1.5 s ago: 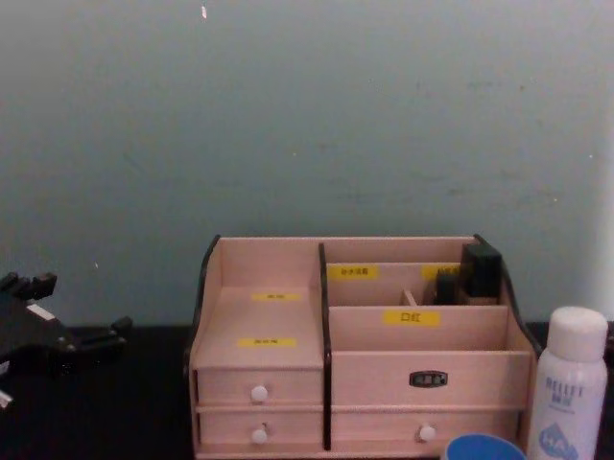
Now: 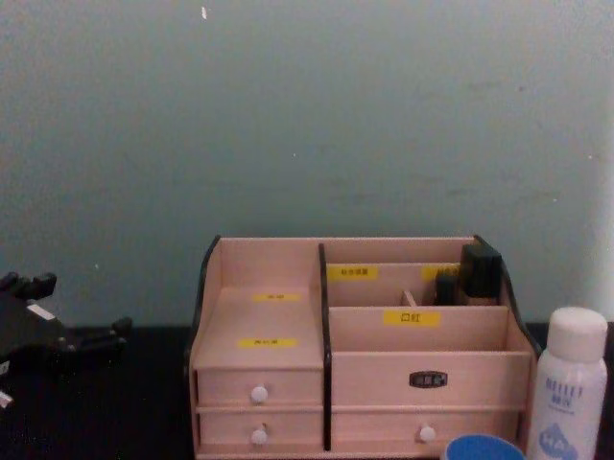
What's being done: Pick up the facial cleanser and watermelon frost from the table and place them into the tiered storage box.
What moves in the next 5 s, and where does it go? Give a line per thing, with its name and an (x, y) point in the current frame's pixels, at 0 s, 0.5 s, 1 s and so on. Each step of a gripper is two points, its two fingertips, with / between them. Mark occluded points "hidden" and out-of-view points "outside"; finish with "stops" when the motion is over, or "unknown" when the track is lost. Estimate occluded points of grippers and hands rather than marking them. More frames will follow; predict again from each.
white spray bottle: (567, 414) (567, 414) (567, 414) (567, 414) (567, 414) (563, 415) (571, 400) (576, 320) (532, 249) (452, 214) (406, 204)
robot's right gripper: outside (612, 451)/outside (553, 426)/outside (530, 407)/(592, 374) (527, 404)/(589, 372) (538, 397)/(576, 378) (543, 389)/(581, 370) (565, 293)/(602, 278) (510, 232)/(545, 219) (428, 199)/(461, 189) (383, 188)/(416, 180)

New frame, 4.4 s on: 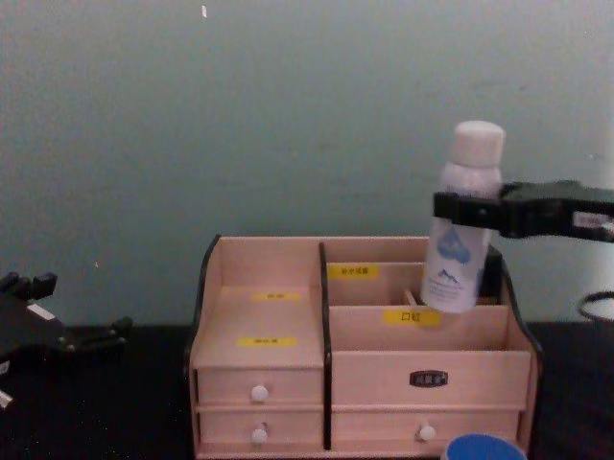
white spray bottle: (463, 218) (411, 203) (388, 211) (381, 231) (379, 254) (379, 271) (380, 278) stops
robot's right gripper: (439, 202)/(472, 191) (389, 187)/(422, 179) (366, 198)/(398, 189) (360, 218)/(392, 209) (359, 242)/(391, 233) (359, 261)/(390, 251) (359, 270)/(391, 260) (357, 272)/(394, 260) (350, 274)/(402, 257) (350, 256)/(403, 240) (377, 232)/(432, 213)

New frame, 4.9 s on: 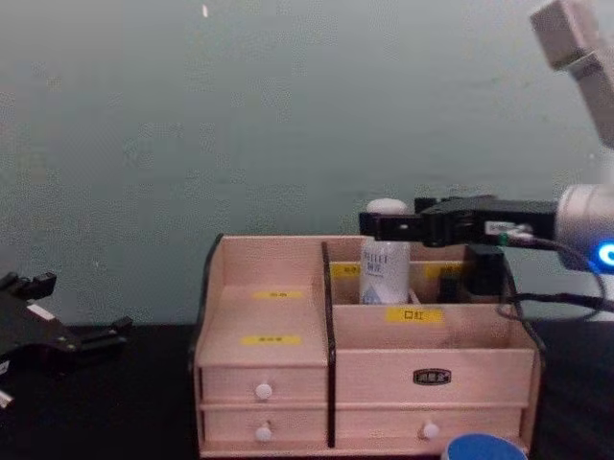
frosted jar with blue lid: (480, 458) (480, 458) (480, 458) (480, 458) (480, 458) (480, 458) (480, 458) (480, 458) (480, 458) (478, 458) (464, 405)
robot's right gripper: (367, 224)/(421, 207) (430, 321)/(480, 285) (474, 438)/(519, 384) (474, 458)/(516, 402) outside/(514, 425) outside/(508, 438) outside/(505, 440) outside/(505, 440) outside/(498, 447) outside/(496, 444) (450, 399)/(481, 361)

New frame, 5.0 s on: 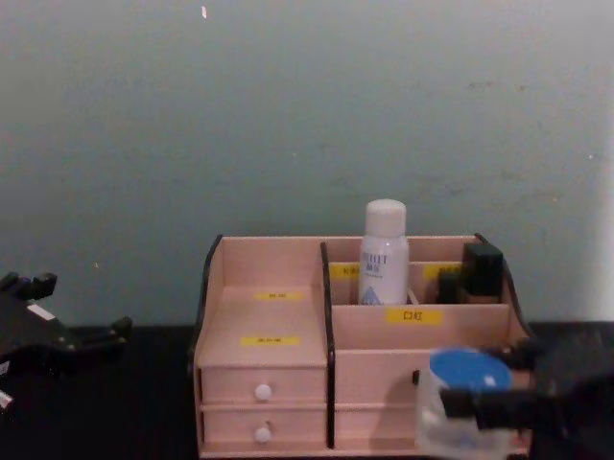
frosted jar with blue lid: (464, 405) (399, 319) (330, 271) (279, 264) (266, 288) (265, 296) stops
robot's right gripper: (450, 399)/(481, 361) (382, 307)/(416, 277) (313, 259)/(350, 235) (264, 253)/(301, 232) (249, 278)/(286, 257) (249, 287)/(286, 266) (243, 291)/(293, 262) (243, 276)/(294, 248) (271, 181)/(325, 156) (409, 144)/(470, 124) (554, 220)/outside

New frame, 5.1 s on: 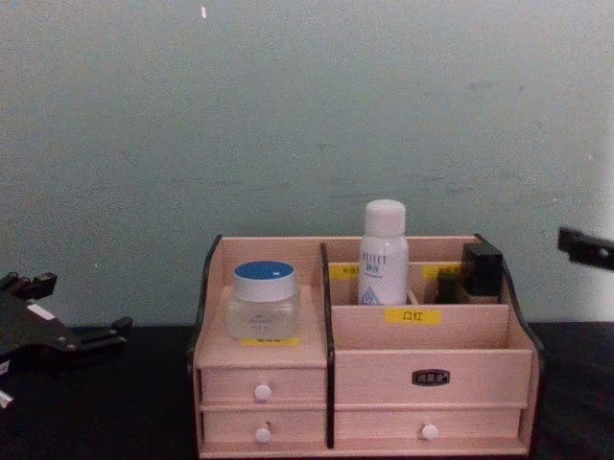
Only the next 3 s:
robot's right gripper: (567, 240)/outside (564, 312)/outside (555, 329)/outside stops

